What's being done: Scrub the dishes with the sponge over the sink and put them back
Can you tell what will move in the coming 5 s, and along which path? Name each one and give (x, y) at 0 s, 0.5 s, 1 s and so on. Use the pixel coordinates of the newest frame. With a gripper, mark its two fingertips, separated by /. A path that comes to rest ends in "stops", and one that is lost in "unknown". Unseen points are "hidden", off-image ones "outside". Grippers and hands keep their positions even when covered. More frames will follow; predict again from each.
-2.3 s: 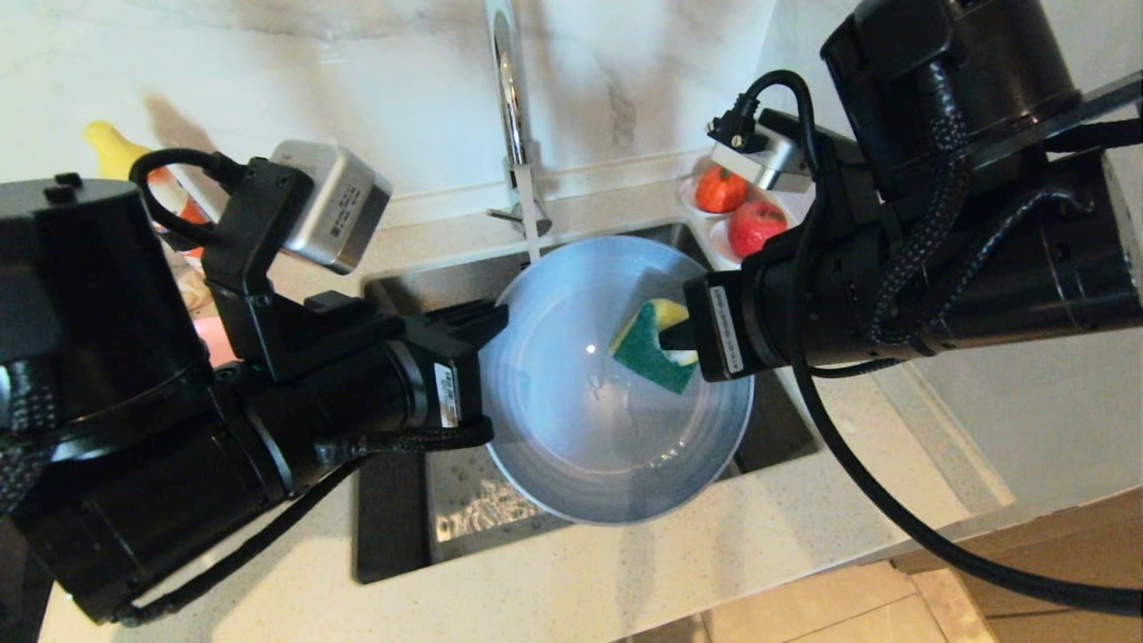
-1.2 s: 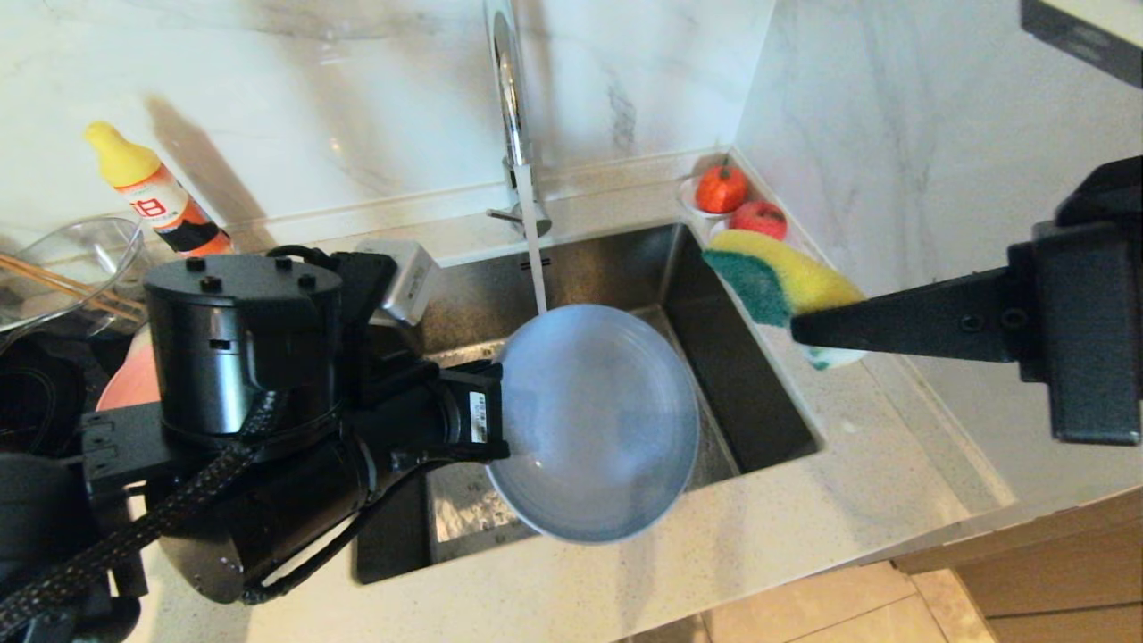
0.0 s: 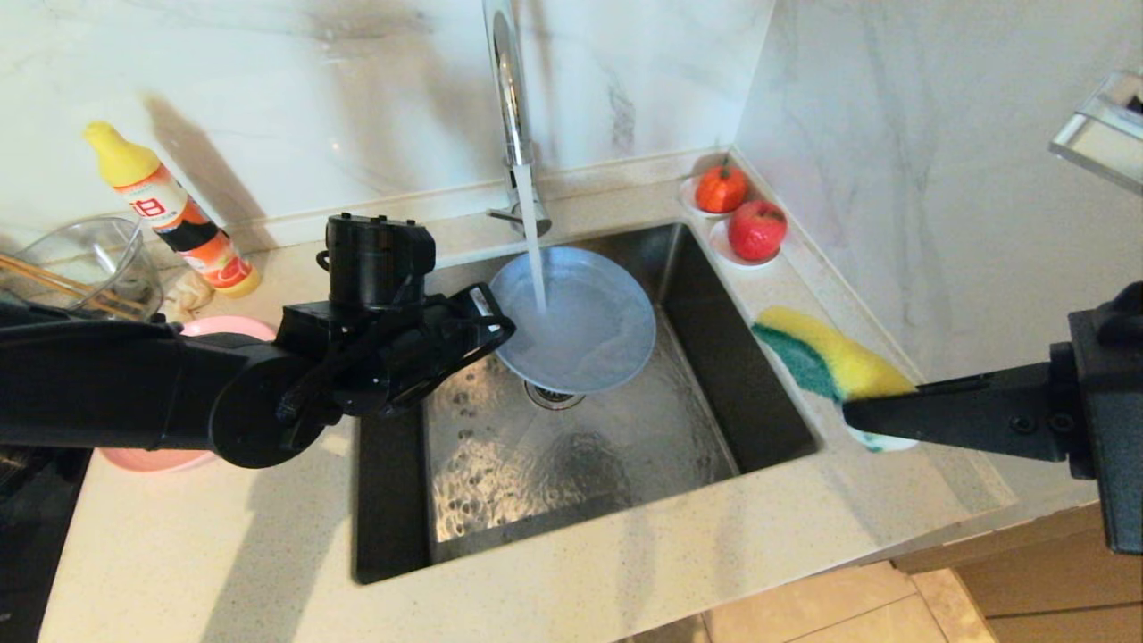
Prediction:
blue plate: (570, 320) (576, 358) (545, 350) (501, 322) (452, 291) (411, 254) (365, 206) (330, 219) (304, 278) (277, 337) (192, 357)
yellow and green sponge: (838, 375) (838, 378) (836, 396) (835, 408) (834, 417) (842, 424) (841, 428) (839, 435) (843, 444) (846, 452) (831, 455)
robot's left gripper: (486, 314)/(487, 314) (499, 343)/(500, 343) (468, 338)/(469, 337) (415, 312)/(416, 312) (365, 272)/(366, 271) (312, 224)/(314, 224) (257, 173)/(259, 173) (202, 154)/(204, 154) (240, 258)/(241, 258) (163, 324)/(164, 324) outside
robot's right gripper: (850, 406)/(851, 405) (850, 411)/(851, 410) (846, 427)/(847, 426) (847, 443)/(849, 441) (846, 452)/(848, 450) (850, 467)/(851, 466) (857, 458)/(858, 457) (843, 467)/(844, 466) (857, 488)/(858, 486) (859, 486)/(861, 485) (837, 489)/(839, 488)

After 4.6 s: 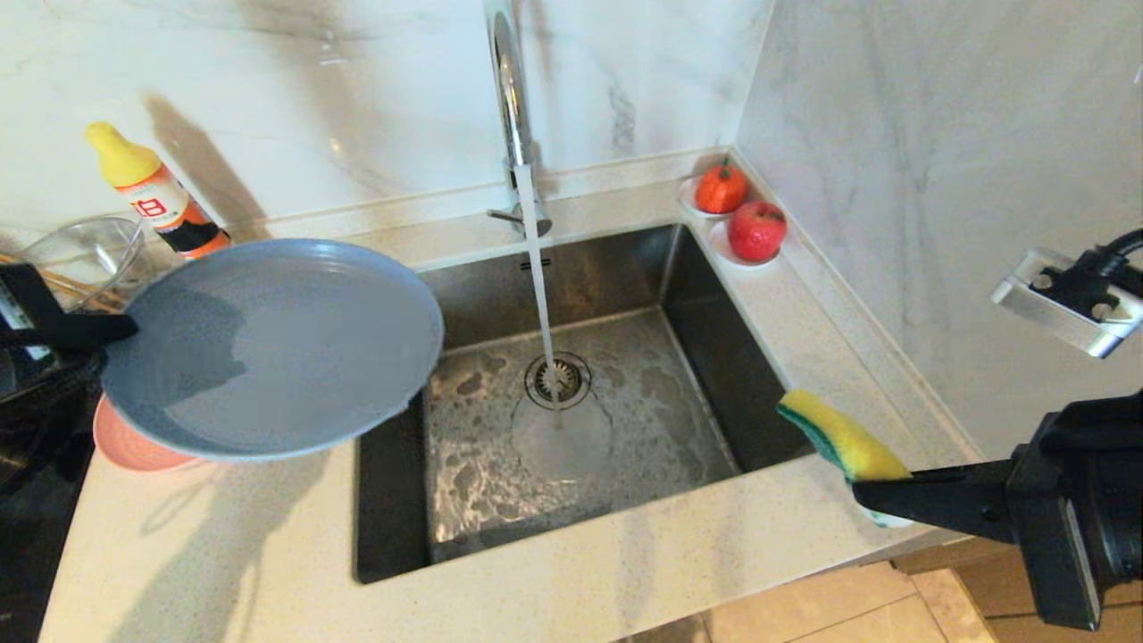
blue plate: (271, 348) (173, 359) (74, 369) (27, 382) (15, 396) (4, 410) (0, 432) (0, 459) (0, 507) (0, 497) (0, 491)
yellow and green sponge: (847, 454) (827, 456) (808, 458) (795, 455) (786, 448) (776, 442) (771, 438) (769, 436) (766, 436) (763, 439) (760, 444)
robot's left gripper: (126, 325)/(127, 324) outside outside outside outside outside outside outside outside outside outside
robot's right gripper: (858, 488)/(859, 487) (830, 485)/(831, 484) (811, 487)/(813, 486) (803, 486)/(805, 485) (788, 474)/(790, 473) (779, 467)/(780, 467) (781, 466)/(783, 465) (777, 461)/(779, 460) (774, 461)/(776, 460) (772, 462)/(774, 461) (768, 469)/(770, 468)

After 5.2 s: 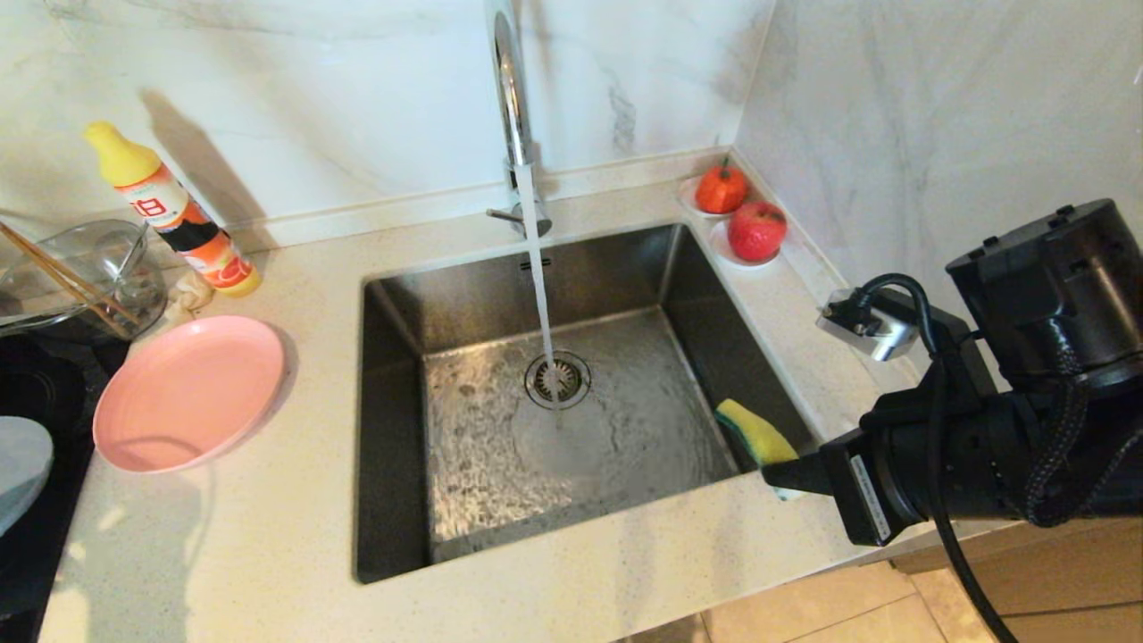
yellow and green sponge: (759, 446) (759, 449) (763, 455) (767, 456) (776, 461) (779, 459) (779, 459) (779, 459) (782, 463) stops
robot's left gripper: outside outside outside outside outside (10, 471)/(40, 449) (49, 444)/(111, 398) (63, 440)/(134, 386) (66, 443)/(145, 388) (107, 429)/(181, 375) (105, 425)/(180, 373)
robot's right gripper: (767, 471)/(769, 470) (767, 475)/(769, 474) (771, 481)/(772, 480) (775, 480)/(777, 479) (786, 485)/(787, 484) stops

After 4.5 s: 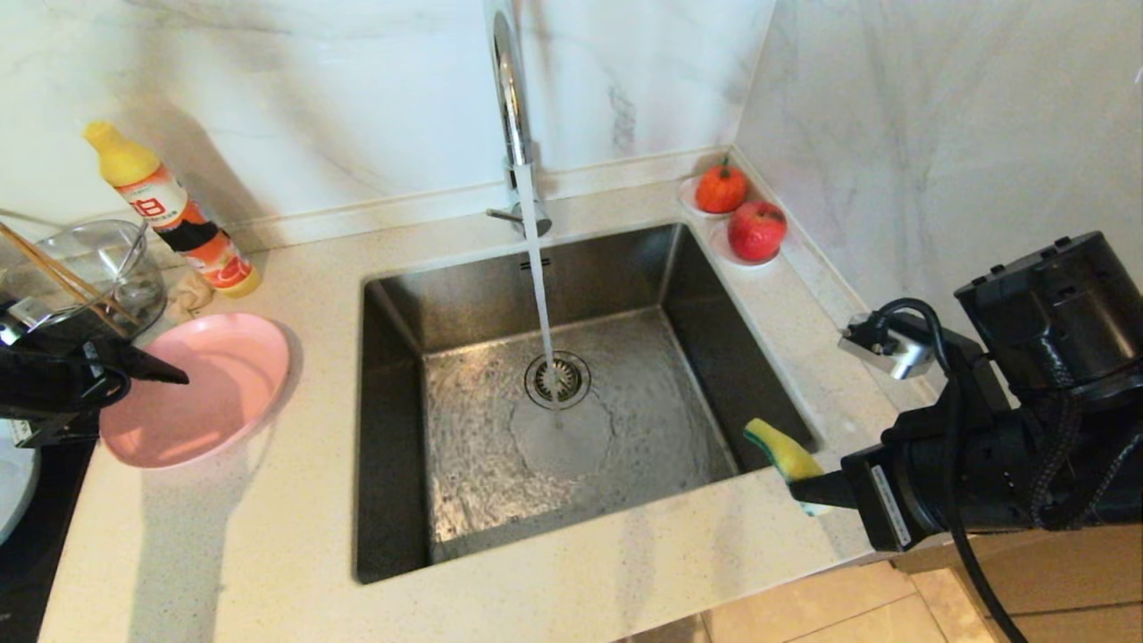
pink plate: (195, 389) (195, 389) (195, 389) (196, 388) (217, 373) (226, 351) (266, 322) (360, 296) (469, 303) (535, 329) (565, 345)
yellow and green sponge: (788, 464) (788, 464) (788, 464) (788, 464) (792, 461) (794, 460) (800, 457) (804, 456) (815, 455) (823, 460) (826, 461)
robot's left gripper: (107, 429)/(181, 375) (105, 426)/(180, 373) (108, 430)/(183, 377) (116, 423)/(172, 383) (139, 397)/(140, 396) (136, 390)/(137, 390) (154, 346)/(155, 346) (254, 313)/(255, 312) (383, 321)/(384, 320) (451, 337)/(452, 337) (487, 363)/(487, 363)
robot's right gripper: (794, 487)/(796, 487) (793, 487)/(794, 486) (793, 487)/(795, 487) (795, 485)/(797, 484) (798, 483)/(800, 483) (803, 482)/(805, 482) (809, 479)/(810, 478) (814, 479)/(816, 478) (823, 479)/(825, 478) (833, 484)/(834, 483) (835, 484)/(837, 483)

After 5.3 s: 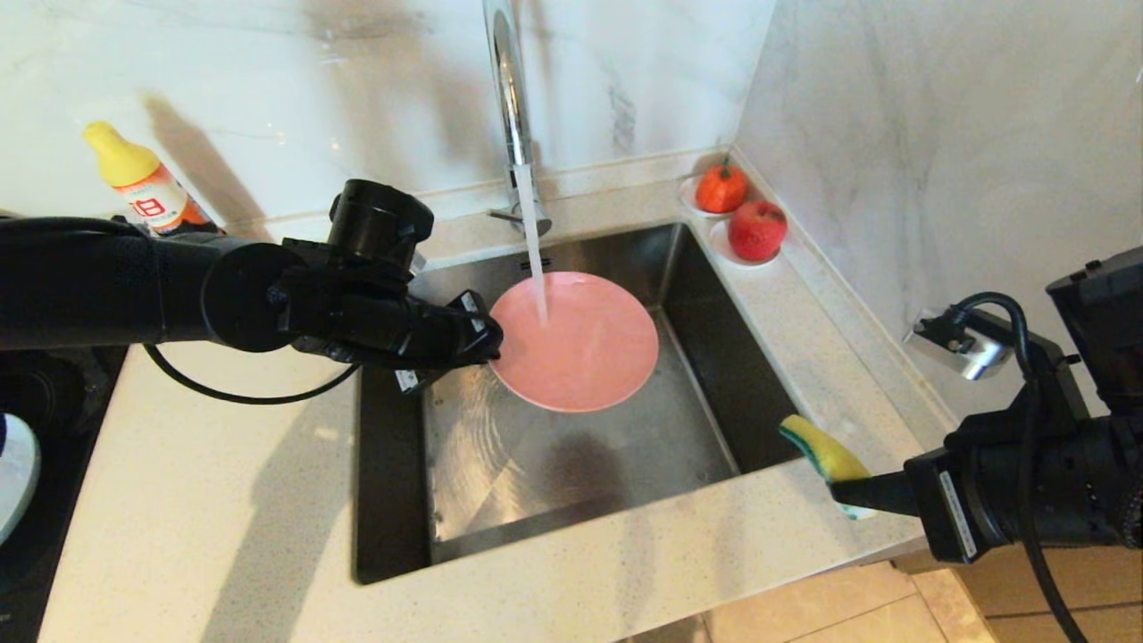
pink plate: (571, 341) (505, 350) (398, 309) (333, 237) (308, 194) (291, 160) (340, 162) (423, 182) (510, 204) (588, 226) (634, 247)
yellow and green sponge: (827, 463) (828, 467) (830, 483) (832, 492) (832, 494) (831, 494) (853, 457) (886, 419) (919, 415) (927, 411) (840, 401)
robot's left gripper: (493, 354)/(494, 354) (434, 366)/(435, 366) (308, 311)/(310, 311) (228, 245)/(229, 245) (170, 163)/(172, 163) (128, 121)/(130, 121) (194, 173)/(195, 172) (273, 192)/(274, 191) (369, 201)/(370, 201) (466, 204)/(468, 204) (520, 211)/(521, 211)
robot's right gripper: (836, 487)/(838, 487) (837, 492)/(839, 492) (840, 507)/(841, 506) (841, 518)/(843, 517) (839, 517)/(841, 516) (838, 522)/(839, 521) (850, 491)/(852, 490) (907, 436)/(908, 435) (945, 451)/(945, 451) (970, 450)/(970, 449) (884, 430)/(884, 430)

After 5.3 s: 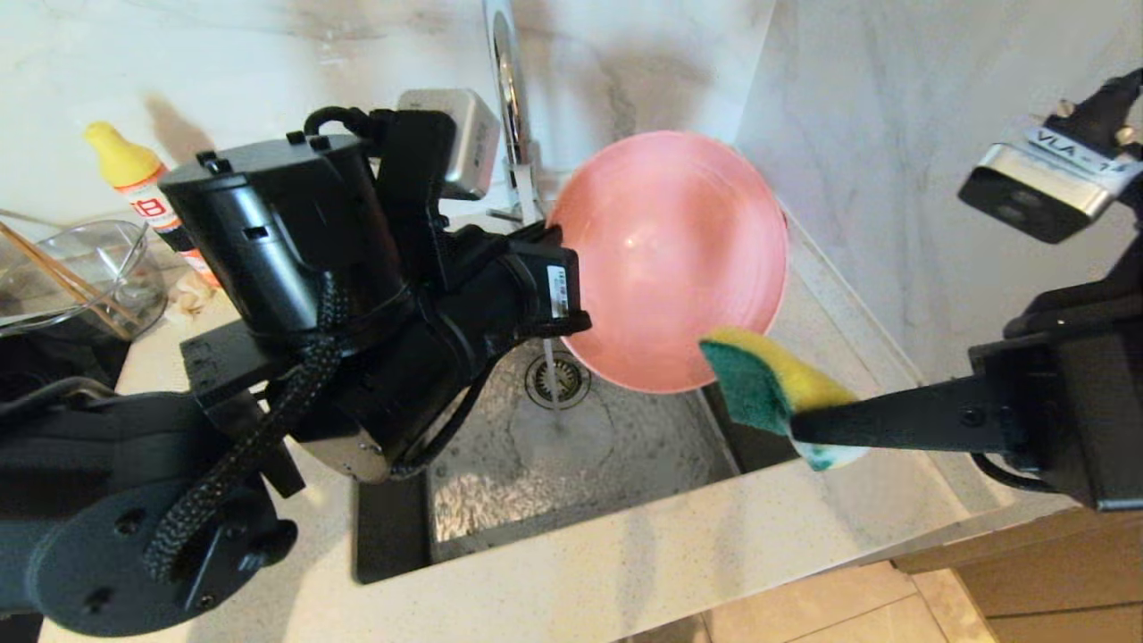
pink plate: (664, 261) (679, 270) (688, 277) (686, 306) (688, 314) (684, 321) (681, 329) (683, 341) (683, 323) (681, 295) (677, 291)
yellow and green sponge: (782, 395) (713, 391) (657, 380) (662, 356) (704, 316) (711, 288) (719, 259) (701, 257) (681, 283) (674, 316) (695, 334)
robot's left gripper: (549, 227)/(550, 227) (565, 246)/(566, 246) (559, 242)/(561, 243) (560, 265)/(561, 266) (560, 272)/(562, 272) (554, 274)/(556, 275) (556, 281)/(557, 281) (572, 299)/(574, 300) (579, 275)/(581, 276) (568, 228)/(569, 228) (556, 243)/(558, 243)
robot's right gripper: (799, 418)/(800, 418) (703, 437)/(704, 436) (659, 402)/(660, 402) (675, 344)/(676, 344) (717, 303)/(718, 303) (735, 281)/(736, 282) (738, 247)/(740, 247) (702, 236)/(704, 236) (668, 248)/(670, 248) (667, 301)/(669, 301) (709, 305)/(710, 305)

